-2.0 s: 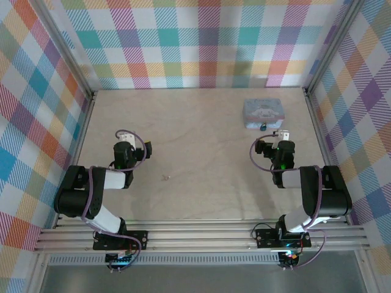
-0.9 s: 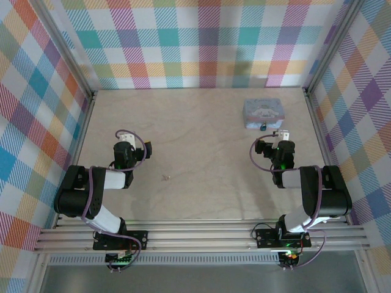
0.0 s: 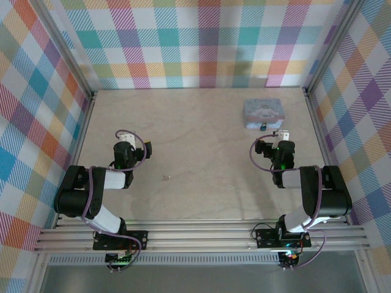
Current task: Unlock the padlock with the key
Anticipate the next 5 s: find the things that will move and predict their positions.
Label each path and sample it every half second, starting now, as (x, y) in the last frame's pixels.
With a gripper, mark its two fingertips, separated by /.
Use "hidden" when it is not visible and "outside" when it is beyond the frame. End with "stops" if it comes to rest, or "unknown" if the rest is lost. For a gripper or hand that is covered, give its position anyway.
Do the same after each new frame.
light blue tin box: (263, 113) (263, 113) (263, 113) (263, 113) (257, 115) (242, 119) (227, 124) (227, 124) (220, 123) (208, 122) (194, 121)
small teal padlock: (263, 127) (263, 127) (263, 127) (263, 127) (258, 129) (244, 133) (230, 138) (230, 138) (222, 137) (210, 135) (195, 133)
robot's left gripper: (125, 144)/(145, 142) (124, 145)/(145, 143) (111, 136)/(133, 130) (125, 150)/(144, 142) (133, 156)/(151, 147) (139, 158)/(156, 147) (156, 160)/(169, 151) (191, 139)/(203, 133) (203, 130)/(214, 124) (200, 123)/(206, 119) (177, 122)/(183, 118)
robot's right gripper: (261, 139)/(282, 140) (261, 138)/(281, 139) (261, 112)/(281, 116) (239, 108)/(258, 110) (226, 119)/(244, 117) (188, 135)/(204, 131) (209, 119)/(229, 117) (238, 119)/(255, 123) (230, 121)/(243, 125) (227, 122)/(235, 125) (205, 118)/(212, 119)

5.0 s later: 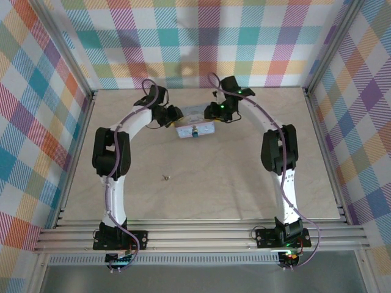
light blue tin box: (194, 121) (167, 130) (163, 134) stops
small teal padlock: (195, 133) (170, 144) (166, 149) (167, 149) (167, 149) hidden hidden hidden hidden hidden hidden
small silver keys on a ring: (166, 178) (166, 178) (166, 178) (166, 178) (166, 178) (166, 178) (167, 177) (168, 177) (169, 177) (172, 174) (180, 165)
robot's left gripper: (177, 122)/(183, 118) (149, 134)/(155, 129) (142, 137)/(154, 131) (138, 154)/(149, 148) (161, 178)/(167, 174) (160, 181)/(166, 178) (163, 178)/(167, 176) (164, 174)/(170, 172) (168, 177)/(170, 176) (168, 175)/(168, 175) (179, 161)/(179, 161)
robot's right gripper: (205, 118)/(212, 120) (178, 128)/(185, 129) (169, 131)/(184, 132) (186, 138)/(203, 138) (202, 165)/(218, 166) (200, 164)/(216, 165) (200, 164)/(216, 165) (200, 164)/(216, 165) (201, 165)/(217, 166) (203, 164)/(219, 165) (217, 152)/(229, 157)

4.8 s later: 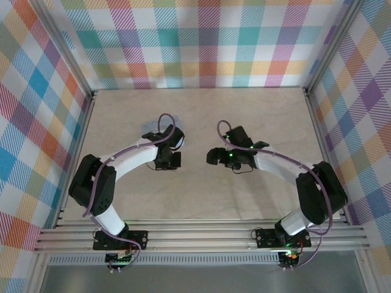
small silver keys on a ring: (175, 170) (187, 157) (196, 147) (198, 146) (198, 146) (200, 145) (198, 142) (195, 143) (196, 145) (197, 147) (198, 149)
robot's left gripper: (173, 167)/(173, 167) (188, 153)/(188, 153) (197, 145)/(197, 145) (198, 142)/(198, 142) (197, 143)/(197, 143) (197, 142)/(197, 142) (196, 138)/(196, 138) (194, 138)/(194, 138) (194, 138)/(194, 138) (192, 139)/(192, 139) (187, 140)/(191, 138)
robot's right gripper: (209, 160)/(224, 163) (216, 146)/(226, 148) (206, 154)/(213, 149) (193, 153)/(199, 146) (195, 148)/(195, 148) (196, 153)/(200, 146) (194, 154)/(198, 146) (192, 150)/(195, 144) (191, 149)/(193, 145) (192, 147)/(192, 147) (197, 154)/(197, 154)

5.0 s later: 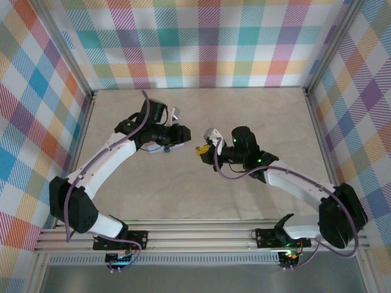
small silver keys on a ring: (198, 149) (202, 154) (206, 159) (209, 162) (211, 163) (212, 162) (211, 154) (211, 144) stops
robot's left gripper: (186, 140)/(191, 138) (191, 141)/(196, 144) (198, 152)/(202, 158) (204, 155)/(206, 160) (207, 159)/(209, 163) (210, 162)/(210, 162) (195, 153)/(195, 153) (208, 144)/(208, 144) (212, 142)/(212, 142) (210, 142)/(211, 142) (194, 132)/(203, 135)
robot's right gripper: (197, 154)/(197, 154) (208, 159)/(209, 159) (210, 165)/(210, 164) (211, 169)/(211, 169) (211, 169)/(211, 169) (211, 168)/(212, 166) (219, 146)/(227, 145) (216, 142)/(220, 147) (214, 140)/(216, 143) (213, 139)/(213, 139) (219, 129)/(219, 129)

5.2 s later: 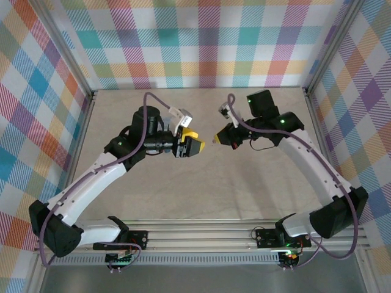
small silver keys on a ring: (214, 142) (208, 148) (209, 151) (207, 151) (205, 149) (205, 149) (208, 148) (207, 147) (206, 148) stops
robot's left gripper: (198, 136)/(204, 144) (207, 149)/(209, 155) (210, 152)/(210, 152) (205, 149)/(205, 149) (203, 149)/(203, 149) (204, 151)/(204, 151) (206, 150)/(207, 151) (198, 146)/(202, 147) (203, 149)/(206, 150) (205, 151)/(205, 151) (204, 153)/(204, 153)
robot's right gripper: (215, 137)/(216, 137) (211, 145)/(211, 145) (208, 147)/(209, 143) (208, 139)/(215, 139) (204, 142)/(207, 143) (204, 144)/(205, 144) (210, 144)/(210, 144) (209, 140)/(210, 140) (206, 146)/(206, 146) (207, 144)/(207, 144) (206, 140)/(212, 141)

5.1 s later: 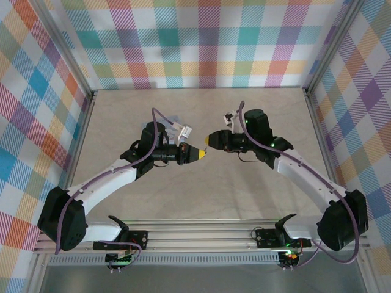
robot's left gripper: (204, 154)/(204, 154) (201, 156)/(201, 156) (200, 155)/(200, 155) (199, 152)/(199, 152) (198, 151)/(198, 151) (193, 148)/(198, 150) (198, 151)/(200, 153) (201, 155)/(201, 155) (200, 152)/(200, 152) stops
robot's right gripper: (205, 141)/(210, 143) (204, 148)/(208, 149) (206, 150)/(210, 151) (205, 144)/(209, 147) (201, 148)/(202, 149) (201, 143)/(201, 143) (201, 148)/(201, 148) (202, 149)/(202, 149) (203, 142)/(211, 142) (203, 143)/(207, 144) (202, 142)/(205, 143)

